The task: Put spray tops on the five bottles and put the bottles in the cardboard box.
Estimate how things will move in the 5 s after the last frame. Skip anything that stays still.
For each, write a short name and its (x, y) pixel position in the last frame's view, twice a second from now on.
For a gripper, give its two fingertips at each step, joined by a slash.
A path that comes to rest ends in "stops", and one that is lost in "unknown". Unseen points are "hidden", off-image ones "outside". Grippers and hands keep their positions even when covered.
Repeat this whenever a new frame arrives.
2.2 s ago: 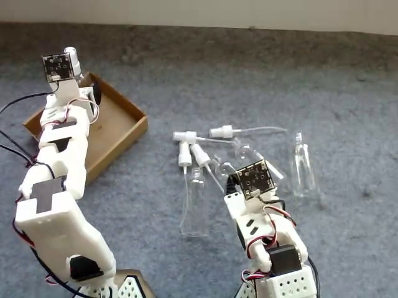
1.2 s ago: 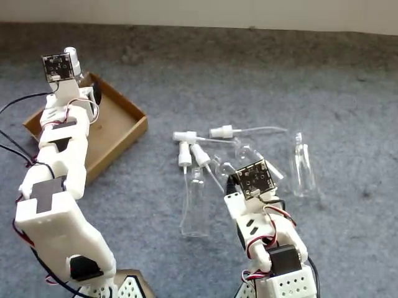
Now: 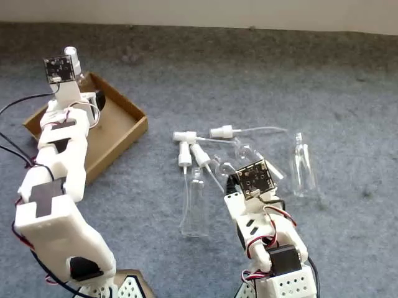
clear plastic bottle: (196, 205) (196, 205) (196, 205) (196, 205) (196, 205) (196, 205) (196, 205) (196, 205) (192, 203) (187, 200) (189, 187)
left gripper: (70, 94)/(101, 92) (68, 101)/(103, 99) (77, 123)/(116, 122) (86, 145)/(129, 145) (111, 164)/(149, 169) (152, 178)/(181, 188) (174, 185)/(210, 195) (185, 191)/(225, 201) (184, 189)/(217, 198) (182, 189)/(205, 197) (180, 176)/(205, 183)
right gripper: (231, 176)/(235, 174) (231, 176)/(235, 174) (231, 176)/(235, 174) (231, 176)/(235, 174) (236, 175)/(241, 173) (245, 173)/(249, 172) stops

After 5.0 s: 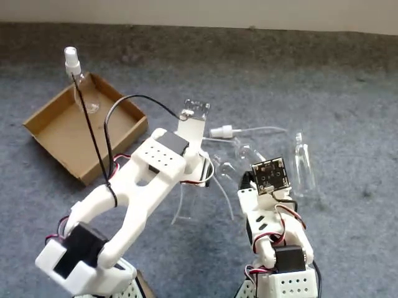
clear plastic bottle: (189, 187) (190, 189) (189, 189) (189, 189) (188, 188) (186, 179) (186, 161) (180, 149) (165, 151) (143, 144) (137, 138)
left gripper: (180, 176)/(205, 183) (178, 176)/(202, 184) (177, 176)/(205, 184) (177, 176)/(209, 183) (177, 175)/(208, 182) (176, 167)/(202, 173) (175, 146)/(204, 151) (168, 136)/(203, 141) (151, 144)/(189, 151) (129, 136)/(167, 140) (122, 128)/(160, 131)

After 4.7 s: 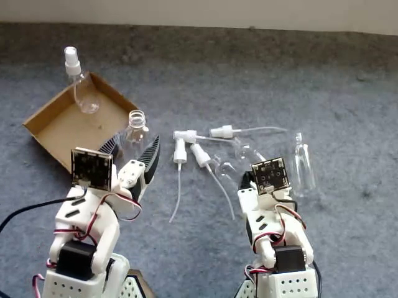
clear plastic bottle: (134, 142) (138, 135) (137, 130) (108, 124) (102, 124) (102, 125) (103, 126) (103, 127) (103, 127) (103, 127) (132, 135)
white spray top with tube: (208, 169) (208, 169) (208, 169) (208, 169) (208, 169) (208, 169) hidden hidden hidden (200, 152) (207, 132)
left gripper: (120, 133)/(159, 136) (123, 125)/(162, 128) (120, 118)/(161, 120) (89, 117)/(130, 112) (82, 118)/(123, 113) (83, 120)/(123, 114) (83, 121)/(123, 115) (84, 121)/(123, 115) (84, 121)/(123, 115) (84, 121)/(123, 115) (116, 127)/(155, 127)
right gripper: (246, 173)/(251, 171) (246, 173)/(251, 171) (242, 171)/(248, 169) (220, 162)/(232, 157) (206, 156)/(222, 148) (195, 154)/(213, 144) (192, 156)/(210, 145) (194, 159)/(207, 151) (192, 153)/(203, 147) (187, 141)/(198, 135) (191, 121)/(207, 113)

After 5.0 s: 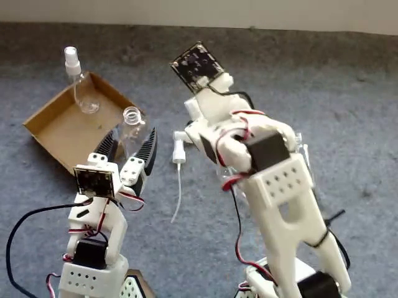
clear plastic bottle: (132, 135) (182, 164) (215, 198) (229, 211) (230, 209) (231, 204) (231, 202) (231, 200) (231, 200) (226, 193) (218, 181)
white spray top with tube: (207, 132) (248, 122) (273, 137) (275, 142) (266, 145) (260, 153) (255, 164) (251, 175) (250, 176) (237, 175) (225, 164)
left gripper: (116, 127)/(155, 127) (166, 146)/(205, 157) (210, 178)/(239, 201) (228, 191)/(254, 219) (229, 188)/(255, 217) (230, 183)/(256, 213) (229, 180)/(255, 211) (228, 177)/(254, 208) (228, 177)/(254, 208) (224, 171)/(253, 199) (212, 161)/(243, 185)
right gripper: (191, 121)/(207, 113) (234, 107)/(260, 99) (260, 124)/(291, 118) (262, 130)/(292, 125) (254, 135)/(281, 130) (248, 145)/(274, 140) (243, 158)/(270, 152) (239, 171)/(266, 164) (238, 175)/(266, 165) (227, 185)/(252, 168) (241, 179)/(253, 171)

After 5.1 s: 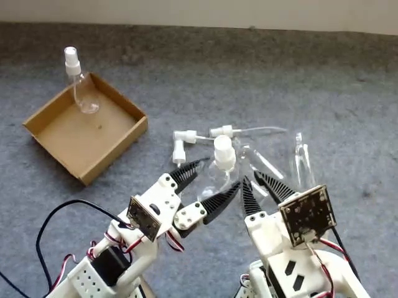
clear plastic bottle: (216, 178) (209, 167) (195, 151) (190, 147) (189, 147) (188, 146) (187, 144) (188, 143) (201, 147) (204, 148) (155, 129)
white spray top with tube: (223, 161) (214, 151) (191, 136) (180, 137) (179, 136) (179, 135) (179, 133) (172, 132) (169, 142) (171, 141) (129, 124)
left gripper: (209, 158)/(240, 182) (199, 149)/(233, 169) (176, 135)/(220, 150) (163, 136)/(217, 147) (162, 135)/(216, 146) (161, 135)/(215, 145) (163, 132)/(212, 143) (157, 133)/(210, 142) (163, 142)/(213, 145) (165, 141)/(214, 145) (122, 128)/(171, 121)
right gripper: (245, 176)/(254, 171) (243, 177)/(248, 175) (230, 175)/(234, 173) (211, 172)/(216, 169) (189, 183)/(195, 179) (187, 183)/(194, 177) (207, 161)/(212, 156) (180, 183)/(187, 178) (209, 169)/(215, 166) (220, 164)/(225, 160) (222, 167)/(227, 166)

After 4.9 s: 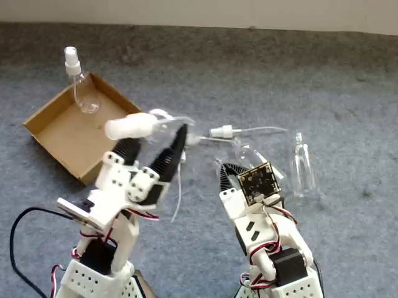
clear plastic bottle: (170, 130) (95, 126) (49, 124) (50, 125) (52, 124) (55, 120) (51, 118) (50, 113) (50, 115) stops
white spray top with tube: (142, 125) (77, 120) (40, 116) (45, 116) (49, 112) (51, 102) (41, 96) (40, 89) (37, 91) (35, 92) (37, 96)
left gripper: (136, 129)/(186, 124) (66, 127)/(110, 113) (25, 125)/(66, 107) (28, 122)/(70, 108) (30, 120)/(73, 108) (34, 116)/(75, 104) (28, 113)/(66, 99) (30, 105)/(63, 93) stops
right gripper: (223, 166)/(227, 164) (222, 174)/(226, 172) (221, 179)/(226, 177) (221, 179)/(226, 177) (221, 178)/(225, 176) (220, 175)/(225, 173) stops

